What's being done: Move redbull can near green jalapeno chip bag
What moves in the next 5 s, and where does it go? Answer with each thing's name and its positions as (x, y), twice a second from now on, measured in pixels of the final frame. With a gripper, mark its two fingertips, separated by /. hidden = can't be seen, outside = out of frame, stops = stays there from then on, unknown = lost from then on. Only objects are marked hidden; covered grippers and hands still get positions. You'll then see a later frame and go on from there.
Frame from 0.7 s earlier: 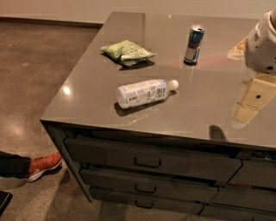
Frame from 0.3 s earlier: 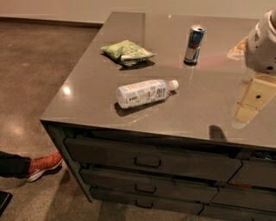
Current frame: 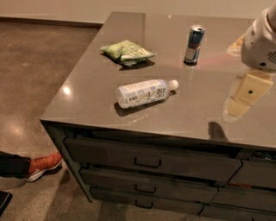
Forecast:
robot gripper with tan fingers: (229, 118)/(229, 51) (207, 105)/(225, 47) (197, 98)/(222, 45) (192, 94)/(218, 44) (188, 88)/(216, 41) (180, 75)/(210, 34) (174, 64)/(204, 28) (169, 55)/(198, 24) (167, 47)/(196, 21) (169, 40)/(197, 18) (174, 38)/(195, 20)

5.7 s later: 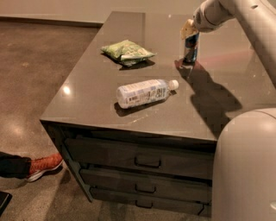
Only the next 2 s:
blue and silver Red Bull can: (191, 44) (181, 42) (165, 43) (158, 44) (155, 45)
robot gripper with tan fingers: (182, 36)/(189, 24) (172, 34)/(180, 23) (157, 34)/(165, 23) (150, 35)/(159, 24) (147, 36)/(156, 25)

